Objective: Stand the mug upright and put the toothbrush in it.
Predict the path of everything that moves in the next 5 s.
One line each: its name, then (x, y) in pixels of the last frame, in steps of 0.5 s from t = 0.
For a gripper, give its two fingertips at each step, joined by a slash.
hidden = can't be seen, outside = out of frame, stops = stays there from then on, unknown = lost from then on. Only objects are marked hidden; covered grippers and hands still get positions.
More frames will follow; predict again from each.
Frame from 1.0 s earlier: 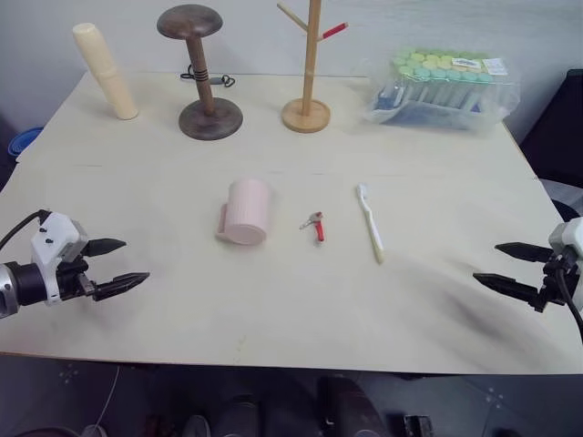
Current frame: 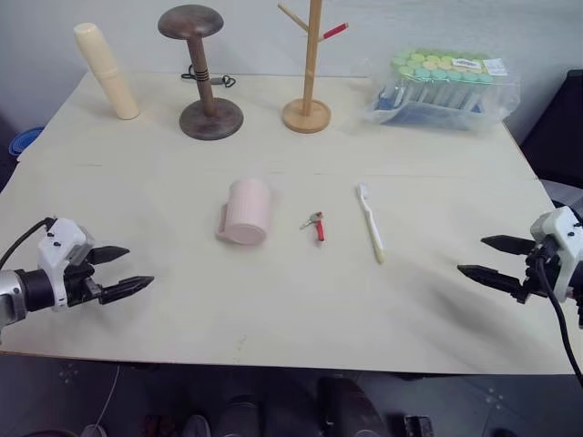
pink mug: (246, 212) (246, 212) (244, 212) (240, 212) (245, 211) (249, 210) (253, 210) (255, 209) (265, 208) (270, 207) (277, 207)
key with red loop: (315, 226) (315, 226) (313, 226) (310, 226) (349, 194) (389, 163) (461, 182) (471, 236) (482, 238) (496, 248) (500, 249)
white toothbrush: (371, 223) (371, 223) (368, 223) (365, 223) (369, 223) (374, 222) (377, 223) (379, 222) (390, 226) (396, 226) (399, 227)
left gripper: (130, 250)/(155, 278) (143, 242)/(167, 270) (197, 236)/(203, 277) (207, 237)/(202, 284) (215, 222)/(215, 267) (224, 208)/(228, 249) (241, 201)/(245, 243) (259, 200)/(262, 244) (207, 204)/(204, 208) (239, 200)/(238, 207) (261, 200)/(259, 208)
right gripper: (480, 239)/(456, 267) (466, 230)/(443, 260) (365, 222)/(339, 241) (326, 229)/(299, 239) (369, 187)/(355, 196) (411, 146)/(411, 154) (465, 174)/(465, 180) (469, 224)/(473, 231) (413, 193)/(407, 249) (389, 202)/(387, 260) (390, 195)/(383, 250)

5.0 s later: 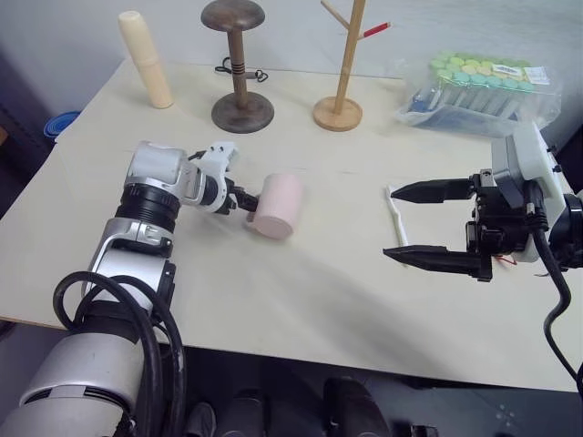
pink mug: (277, 207) (293, 211) (330, 212) (318, 218) (315, 228) (310, 229) (303, 229) (298, 229) (298, 229) (298, 229) (304, 230)
key with red loop: (500, 249) (507, 251) (504, 246) (497, 244) (497, 244) (496, 248) (488, 243) (483, 239) (483, 239) (483, 239) (492, 246)
white toothbrush: (399, 227) (405, 229) (406, 229) (404, 228) (405, 228) (400, 226) (394, 225) (393, 223) (329, 115) (288, 168) (295, 192)
left gripper: (261, 200)/(259, 208) (271, 207)/(266, 222) (307, 198)/(295, 241) (293, 199)/(289, 251) (264, 214)/(291, 238) (228, 223)/(233, 267) (231, 222)/(218, 277) (234, 215)/(221, 269) (210, 209)/(209, 254) (203, 178)/(208, 226) (211, 188)/(214, 234)
right gripper: (390, 195)/(383, 250) (396, 199)/(386, 251) (420, 202)/(401, 246) (441, 203)/(416, 241) (442, 207)/(418, 243) (415, 195)/(383, 210) (397, 208)/(366, 215) (390, 208)/(378, 211) (328, 97)/(321, 101) (285, 150)/(277, 156) (337, 155)/(317, 186)

